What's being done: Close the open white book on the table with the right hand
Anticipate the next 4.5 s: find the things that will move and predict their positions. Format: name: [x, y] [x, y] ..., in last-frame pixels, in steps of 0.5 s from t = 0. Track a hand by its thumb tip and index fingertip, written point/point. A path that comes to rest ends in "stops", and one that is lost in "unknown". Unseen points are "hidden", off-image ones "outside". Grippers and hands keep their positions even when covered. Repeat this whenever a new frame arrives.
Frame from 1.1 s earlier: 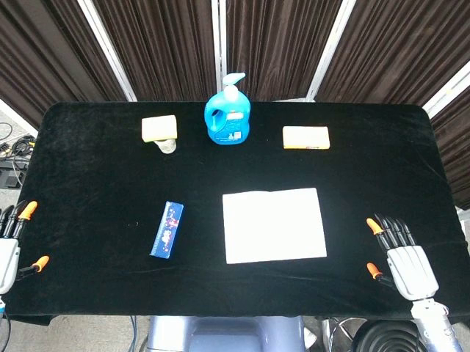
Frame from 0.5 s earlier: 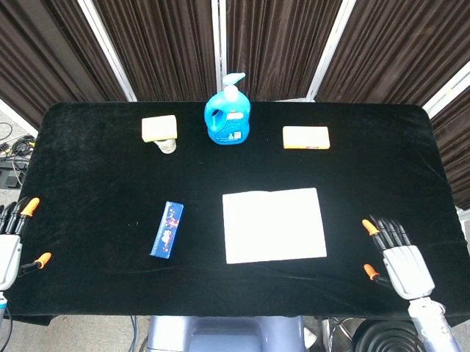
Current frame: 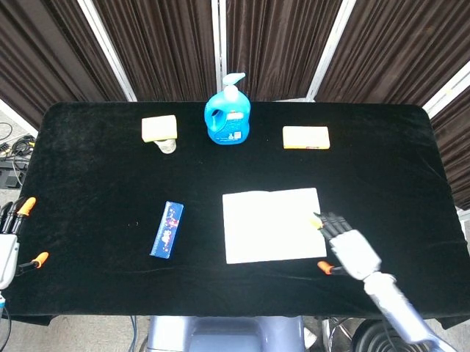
white book: [274, 225] [274, 225] [274, 225] [274, 225] [274, 225] [274, 225] [275, 221] [278, 209] [297, 200] [313, 199]
right robot hand: [319, 264]/[311, 220] [282, 272]/[270, 229] [266, 269]/[255, 227] [257, 265]/[247, 224] [254, 262]/[245, 222] [253, 264]/[244, 224] [253, 256]/[246, 216] [258, 236]/[256, 205] [281, 221]/[289, 191] [332, 219]/[342, 184]

